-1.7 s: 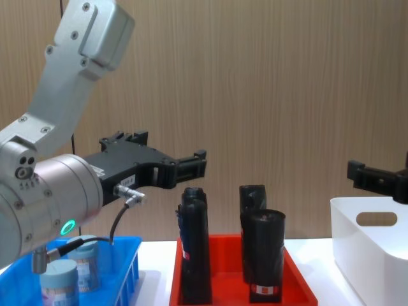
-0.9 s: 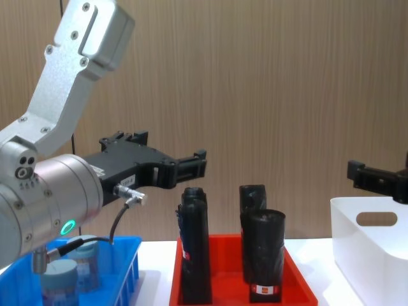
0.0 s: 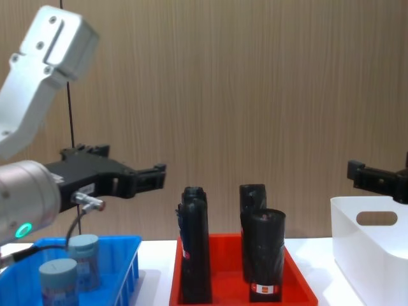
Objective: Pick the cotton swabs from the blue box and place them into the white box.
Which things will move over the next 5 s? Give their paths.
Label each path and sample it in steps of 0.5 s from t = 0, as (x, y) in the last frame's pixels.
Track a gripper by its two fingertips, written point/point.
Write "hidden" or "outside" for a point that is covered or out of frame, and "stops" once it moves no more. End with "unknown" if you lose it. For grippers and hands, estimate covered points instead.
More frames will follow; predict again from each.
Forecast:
cotton swab jar with blue lid: (60, 292) (60, 292) (60, 292) (60, 292) (60, 292) (60, 292) (60, 292) (60, 292) (61, 291) (60, 280) (62, 246)
left gripper: (161, 172)/(103, 152) (122, 197)/(64, 182) (83, 221)/(25, 212) (58, 241)/(1, 236) (59, 252)/(4, 249) (66, 263)/(13, 259) (72, 271)/(23, 266) (79, 274)/(33, 268) (81, 274)/(45, 268) (78, 264)/(47, 260) (81, 233)/(48, 227)

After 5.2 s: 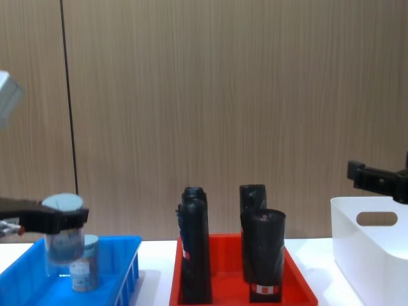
cotton swab jar with blue lid: (64, 229) (91, 196) (126, 180) (159, 175) (171, 174) stops
left gripper: (84, 216)/(49, 208) (108, 185)/(74, 173) (138, 169)/(107, 157) (163, 162)/(137, 149) (172, 160)/(150, 147) (170, 159)/(149, 147) stops
right gripper: (353, 170)/(407, 160) (353, 170)/(407, 160) (353, 170)/(407, 160) (353, 170)/(407, 160) (353, 170)/(407, 160) (353, 170)/(407, 160) (347, 168)/(402, 157) (330, 167)/(377, 152) (304, 166)/(341, 147) (271, 175)/(305, 151) (238, 184)/(268, 154)

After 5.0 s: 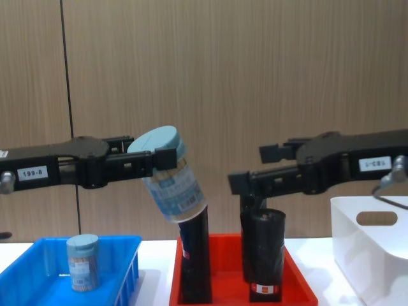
cotton swab jar with blue lid: (169, 173) (169, 173) (169, 173) (169, 173) (169, 173) (168, 174) (165, 174) (175, 168) (223, 148) (295, 123) (368, 113)
right gripper: (238, 184)/(268, 154) (211, 187)/(242, 156) (186, 195)/(218, 161) (169, 200)/(203, 164) (159, 205)/(192, 167) (154, 203)/(182, 170) (154, 200)/(174, 172) (165, 191)/(186, 167) (211, 167)/(234, 148) (281, 140)/(307, 126) (353, 126)/(381, 115)

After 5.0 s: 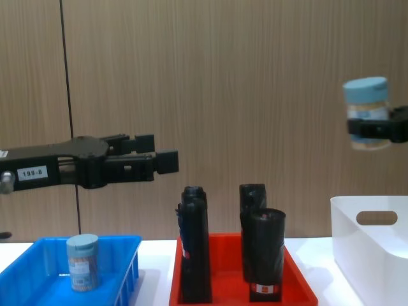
cotton swab jar with blue lid: (368, 113) (407, 147) (407, 182) hidden hidden hidden hidden hidden hidden hidden hidden
left gripper: (170, 162)/(147, 143) (170, 162)/(147, 143) (170, 162)/(147, 143) (172, 163)/(148, 144) (174, 164)/(149, 145) (192, 172)/(156, 153) (201, 174)/(158, 154) (204, 171)/(155, 151) (207, 168)/(152, 148) (203, 161)/(144, 140) (202, 159)/(142, 138)
right gripper: (353, 126)/(381, 115) (395, 157)/(407, 147) (402, 189)/(407, 179) (399, 193)/(407, 183) (395, 197)/(407, 187) (377, 199)/(407, 191) (365, 193)/(407, 184) (359, 182)/(407, 172) (353, 170)/(407, 160) stops

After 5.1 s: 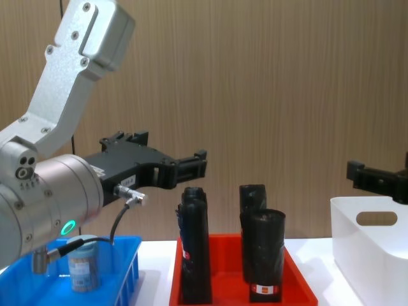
black trash bag roll: (266, 263) (266, 263) (266, 263) (266, 263) (266, 263) (266, 263) (265, 262) (263, 261) (263, 248) (279, 213) (327, 167)
right gripper: (353, 171)/(407, 161) (338, 182)/(395, 169) (308, 206)/(357, 189) (282, 223)/(331, 202) (267, 239)/(314, 218) (255, 249)/(298, 228) (248, 248)/(287, 230) (247, 242)/(278, 229) (247, 225)/(276, 213) (265, 184)/(294, 175) (315, 137)/(346, 129)

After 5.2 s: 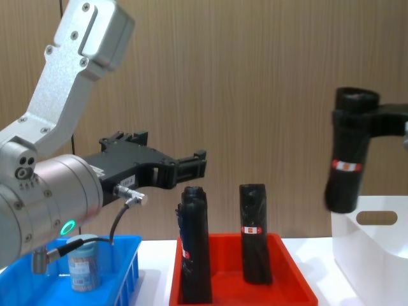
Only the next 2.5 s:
black trash bag roll: (349, 149) (374, 166) (399, 183) (407, 205) (407, 254) (407, 259)
right gripper: (337, 119)/(368, 111) (361, 136)/(386, 129) (384, 154)/(404, 147) (390, 165)/(407, 157) (385, 168)/(407, 159) (386, 166)/(407, 157)

